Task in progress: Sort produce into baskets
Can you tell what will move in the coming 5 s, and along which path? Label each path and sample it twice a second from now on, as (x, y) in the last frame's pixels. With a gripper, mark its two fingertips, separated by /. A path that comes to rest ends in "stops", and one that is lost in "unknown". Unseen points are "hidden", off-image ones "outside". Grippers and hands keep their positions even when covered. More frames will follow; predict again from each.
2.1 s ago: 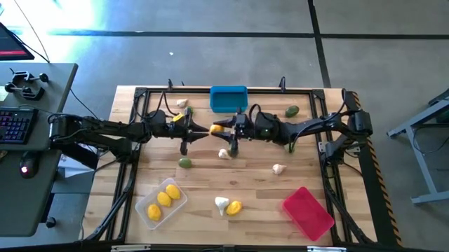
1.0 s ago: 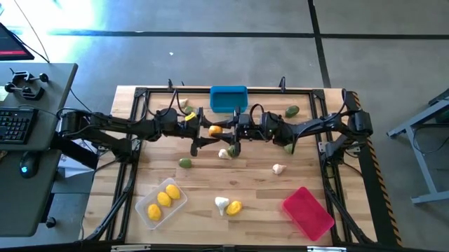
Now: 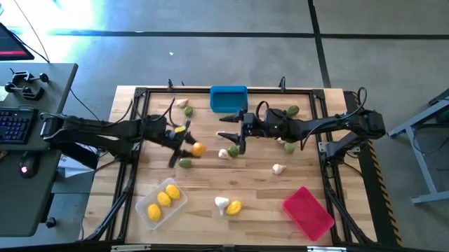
orange-yellow fruit: (198, 149) (172, 180) (158, 200) (157, 206) stops
robot's left gripper: (203, 148)/(201, 155) (170, 183)/(166, 190) (154, 195)/(151, 202) (151, 197)/(147, 206) (154, 197)/(150, 206) (167, 196)/(167, 196) (187, 180)/(187, 180) (203, 159)/(203, 159) (210, 142)/(210, 142) (213, 140)/(213, 140) (214, 137)/(214, 137)
robot's right gripper: (220, 132)/(221, 120) (222, 133)/(223, 128) (223, 132)/(223, 131) (224, 133)/(224, 132) (224, 133)/(224, 132) (226, 136)/(226, 136) (234, 142)/(234, 142) (237, 140)/(237, 140) (238, 139)/(238, 139) (238, 144)/(238, 143) (240, 183)/(238, 174)

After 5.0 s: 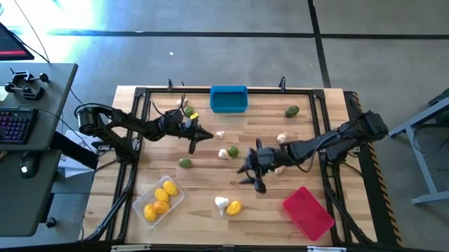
yellow lemon: (234, 208) (234, 208) (234, 208) (235, 206) (238, 194) (231, 164) (228, 151) (224, 149) (223, 149) (220, 150) (193, 172)
robot's left gripper: (214, 137)/(214, 137) (215, 138)/(215, 138) (215, 142)/(215, 142) (215, 141)/(215, 141) (215, 141)/(215, 141) (214, 147)/(214, 148) (219, 150)/(218, 157) (221, 146)/(221, 156) (222, 147)/(222, 155) (217, 149)/(217, 154) (193, 167)/(191, 172)
robot's right gripper: (240, 183)/(238, 174) (241, 204)/(238, 194) (237, 213)/(232, 200) (239, 211)/(235, 201) (245, 195)/(244, 188) (236, 165)/(236, 159) (231, 153)/(232, 148) (228, 152)/(229, 146) (226, 152)/(227, 146) (225, 154)/(227, 144) (227, 152)/(229, 146)

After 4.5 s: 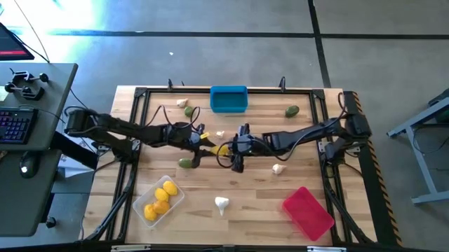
yellow lemon: (220, 150) (193, 172) (171, 189) (169, 194) (171, 197) (173, 199) stops
robot's left gripper: (217, 149)/(217, 154) (193, 167)/(191, 172) (167, 187)/(166, 192) (168, 191)/(167, 196) (168, 193)/(166, 201) (172, 194)/(168, 204) (177, 192)/(176, 192) (193, 176)/(193, 176) (200, 154)/(200, 154) (199, 142)/(199, 142) (200, 136)/(200, 136)
robot's right gripper: (225, 154)/(227, 144) (227, 152)/(229, 146) (228, 146)/(228, 146) (228, 144)/(228, 143) (229, 142)/(229, 142) (230, 140)/(230, 139) (230, 143)/(230, 143) (233, 144)/(233, 143) (233, 155)/(237, 144) stops

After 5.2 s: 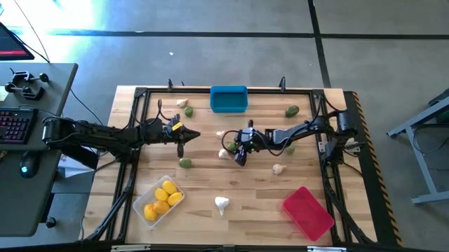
green avocado: (233, 146) (234, 107) (235, 103) (237, 99) stops
robot's right gripper: (230, 151)/(233, 145) (232, 111)/(236, 106) (237, 99)/(240, 95) (238, 98)/(242, 94) (236, 99)/(241, 94) (237, 97)/(238, 96) (252, 110)/(252, 110) (276, 139)/(277, 139) (281, 146)/(290, 141) (283, 147)/(292, 141) (283, 150)/(290, 144)

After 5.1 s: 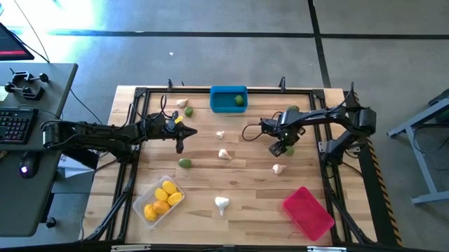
green avocado: (288, 150) (266, 134) (247, 114) (229, 94) (227, 95) stops
robot's left gripper: (197, 132)/(197, 132) (197, 132)/(197, 132) (197, 131)/(197, 131) (197, 131)/(197, 131) (196, 132)/(196, 132) (194, 123)/(194, 123) (184, 115)/(184, 116) (183, 116)/(188, 119) (183, 111)/(190, 115) (186, 111)/(194, 115) (188, 111)/(191, 113)
robot's right gripper: (284, 151)/(289, 146) (255, 140)/(257, 137) (231, 102)/(233, 99) (225, 97)/(227, 95) (226, 99)/(229, 94) (220, 91)/(223, 87) (211, 94)/(212, 94) (229, 97)/(229, 97) (249, 103)/(249, 103) stops

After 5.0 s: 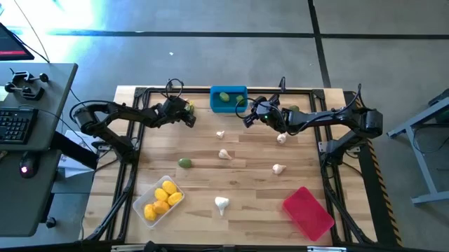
green avocado: (189, 111) (203, 103) (217, 98) (221, 100) (222, 104) stops
robot's left gripper: (188, 111)/(191, 113) (201, 103)/(204, 106) (215, 99)/(217, 102) (217, 99)/(220, 104) (218, 95)/(222, 101) (212, 96)/(214, 98) (203, 103)/(204, 104) (203, 104)/(204, 106) (202, 106)/(203, 108) (199, 106)/(200, 108) (197, 109)/(197, 111)
robot's right gripper: (251, 104)/(251, 104) (251, 105)/(251, 105) (252, 107)/(252, 107) (253, 107)/(253, 107) (252, 107)/(252, 107) (281, 110)/(281, 110) (283, 113)/(292, 115) (286, 111)/(298, 116) (288, 109)/(296, 111) (253, 96)/(261, 94) (228, 95)/(235, 91)

